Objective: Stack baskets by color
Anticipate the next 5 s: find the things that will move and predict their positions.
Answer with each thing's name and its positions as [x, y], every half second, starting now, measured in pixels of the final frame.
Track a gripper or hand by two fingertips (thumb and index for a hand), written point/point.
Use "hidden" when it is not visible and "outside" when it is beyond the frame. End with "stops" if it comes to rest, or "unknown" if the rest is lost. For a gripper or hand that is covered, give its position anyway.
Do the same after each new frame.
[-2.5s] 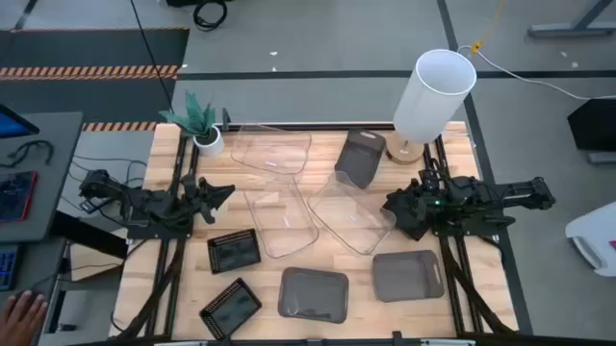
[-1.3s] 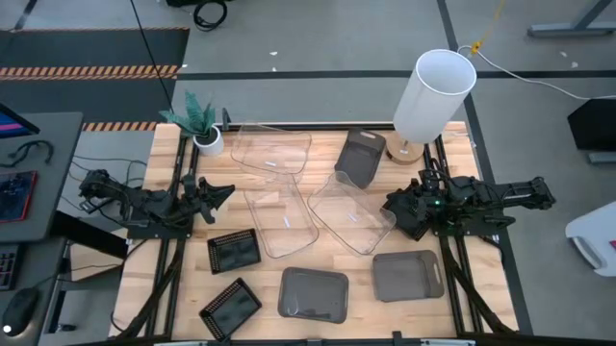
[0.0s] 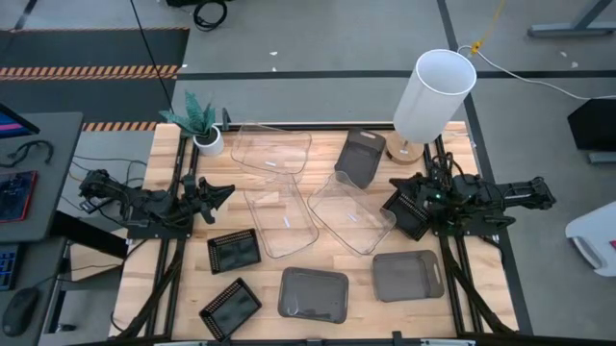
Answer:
clear plastic basket: [351, 213] [351, 213] [351, 213] [351, 213] [351, 213] [351, 213] [351, 213] [350, 212] [345, 205] [338, 193] [331, 182]
robot's right gripper: [388, 179]/[388, 179] [392, 199]/[391, 199] [388, 224]/[388, 224] [376, 238]/[375, 234] [382, 247]/[374, 235] [383, 246]/[375, 237] [382, 246]/[375, 238] [379, 245]/[374, 240] [375, 243]/[375, 242] [371, 236]/[371, 236] [358, 222]/[358, 221]

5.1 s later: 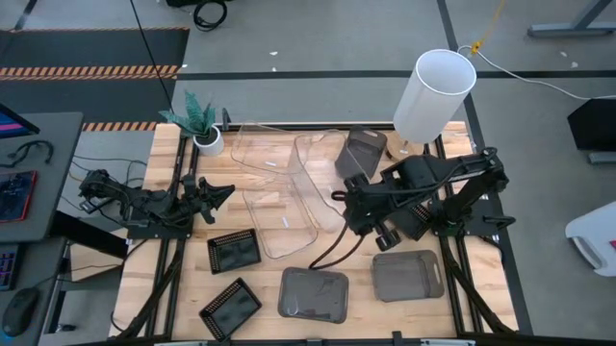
clear plastic basket: [329, 180] [289, 201] [277, 207] [281, 210] [290, 207] [295, 209] stops
clear plastic basket: [280, 216] [280, 216] [281, 216] [284, 215] [291, 211] [296, 210] stops
robot's right gripper: [355, 223]/[355, 223] [321, 244]/[321, 244] [298, 239]/[298, 239] [304, 243]/[304, 243] [311, 242]/[311, 241] [321, 243]/[317, 234] [307, 190]/[301, 178] [311, 138]/[312, 127] [308, 138]/[317, 133] [315, 153]/[312, 142] [308, 149]/[300, 141]

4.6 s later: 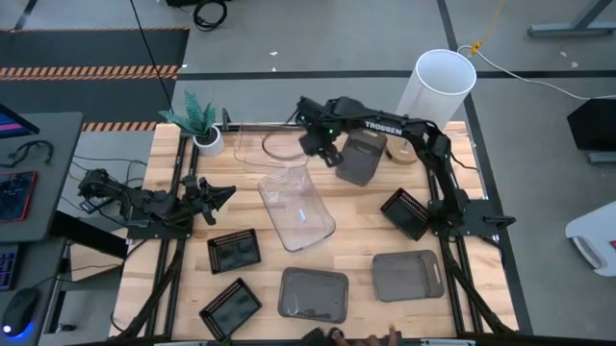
clear plastic basket: [272, 146] [273, 146] [274, 146] [275, 144] [279, 131] [285, 112] [291, 111] [291, 160] [296, 184] [304, 195] [309, 201]
human hand: [334, 334]/[392, 327] [330, 332]/[381, 316] [325, 331]/[370, 306] [322, 331]/[361, 298] [326, 331]/[363, 300] [337, 337]/[383, 311] outside outside outside outside outside
robot's right gripper: [318, 154]/[312, 144] [308, 148]/[300, 140] [311, 153]/[303, 147] [312, 156]/[306, 152] [311, 154]/[310, 154] [313, 139]/[312, 139] [317, 142]/[316, 142] [320, 206]/[320, 206] [326, 230]/[326, 230] [324, 239]/[324, 239] [335, 242]/[335, 241]

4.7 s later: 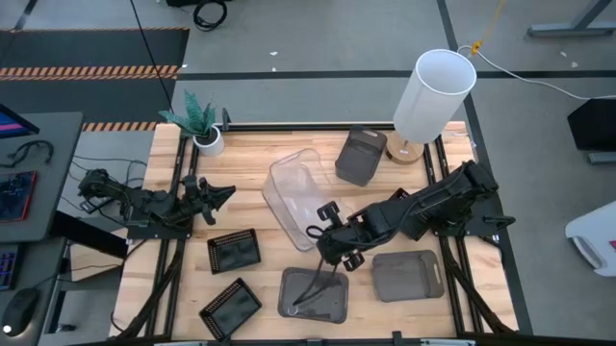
clear plastic basket: [308, 196] [310, 205] [311, 210] stops
robot's right gripper: [327, 239]/[326, 239] [337, 246]/[335, 243] [341, 243]/[334, 233] [342, 228]/[341, 215] [379, 218]/[380, 208] [388, 244]/[387, 234] [376, 216]/[378, 205] [361, 180]/[364, 170] [350, 182]/[352, 172] [351, 179]/[351, 177] [362, 179]/[363, 178]

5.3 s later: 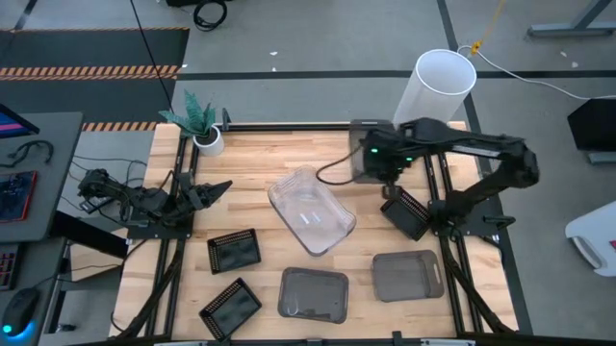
gray translucent basket: [372, 151] [384, 206] [426, 266] [421, 276] [408, 272] [401, 272] stops
robot's right gripper: [376, 178]/[376, 178] [415, 235]/[415, 235] [471, 269]/[471, 269] [453, 268]/[453, 268] [442, 265]/[442, 265] [436, 269]/[436, 270] [445, 267]/[437, 267] [423, 300]/[414, 295] [386, 316]/[377, 310] [357, 312]/[347, 307] [353, 311]/[341, 306]

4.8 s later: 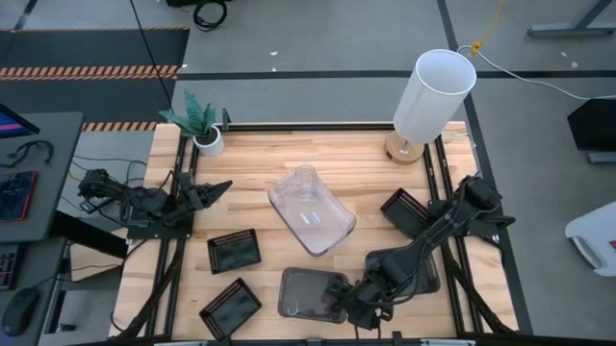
gray translucent basket: [402, 272] [402, 272] [407, 284] stops
gray translucent basket: [402, 273] [402, 273] [407, 284] stops
gray translucent basket: [314, 295] [314, 295] [318, 286] [349, 280] [381, 274] [412, 274] [413, 281] stops
robot's right gripper: [353, 312]/[342, 307] [352, 308]/[341, 304] [347, 303]/[347, 303] [367, 304]/[366, 304] [410, 295]/[410, 295] [448, 290]/[448, 290] [449, 288]/[449, 288] [447, 293]/[445, 293] [456, 294]/[447, 293] [434, 297]/[425, 290] [385, 227]/[381, 217]

